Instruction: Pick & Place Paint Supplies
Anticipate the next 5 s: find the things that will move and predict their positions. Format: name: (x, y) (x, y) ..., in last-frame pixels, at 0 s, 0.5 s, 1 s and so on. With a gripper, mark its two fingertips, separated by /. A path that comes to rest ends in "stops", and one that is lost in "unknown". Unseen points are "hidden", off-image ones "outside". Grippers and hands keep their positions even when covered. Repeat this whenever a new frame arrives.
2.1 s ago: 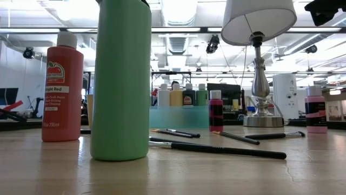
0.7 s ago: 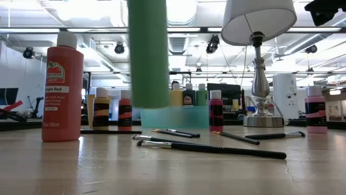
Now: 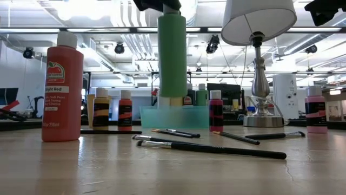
light green paint bottle: (172, 52) (172, 56) (172, 62) (169, 68) (172, 79) (175, 92) (176, 101) stops
robot's left gripper: (176, 13)/(176, 7) (174, 27)/(176, 23) (171, 39)/(175, 36) (167, 48)/(170, 45) (171, 58)/(175, 55) (174, 75)/(178, 72) (175, 83)/(179, 81) (175, 82)/(179, 81) (177, 87)/(181, 86) (176, 88)/(181, 87) (175, 86)/(183, 84)

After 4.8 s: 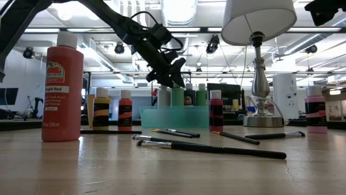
robot's left gripper: (175, 88)/(182, 86) (178, 80)/(186, 77) (187, 65)/(195, 60) (194, 47)/(201, 41) (177, 29)/(185, 26) (158, 21)/(165, 18) outside outside outside outside outside

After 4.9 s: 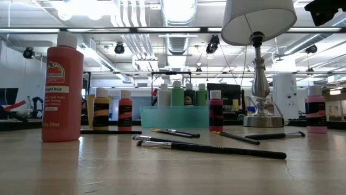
robot's left gripper: outside outside outside (48, 22)/(48, 11) (56, 43)/(60, 34) (67, 45)/(70, 35) (73, 45)/(77, 36) (75, 52)/(80, 44) stops

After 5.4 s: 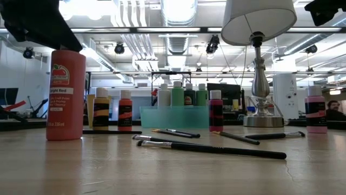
large bright red paint bottle: (67, 89) (79, 79) (115, 72) (149, 65) (165, 65) (164, 67) (162, 72) (159, 80) (158, 89) (157, 96) (156, 101)
robot's left gripper: (78, 49)/(80, 44) (88, 36)/(90, 29) (117, 25)/(120, 19) (149, 31)/(152, 26) (163, 37)/(167, 34) (163, 42)/(168, 40) (159, 50)/(164, 48) (156, 59)/(161, 57) (157, 70)/(161, 69) (156, 81)/(160, 80) (155, 86)/(160, 85)

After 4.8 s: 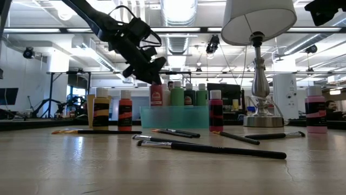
robot's left gripper: (155, 84)/(160, 83) (153, 87)/(158, 86) (153, 87)/(157, 87) (152, 87)/(157, 87) (151, 86)/(158, 85) (154, 73)/(162, 71) (159, 57)/(166, 54) (160, 41)/(166, 36) (152, 17)/(154, 6) outside outside

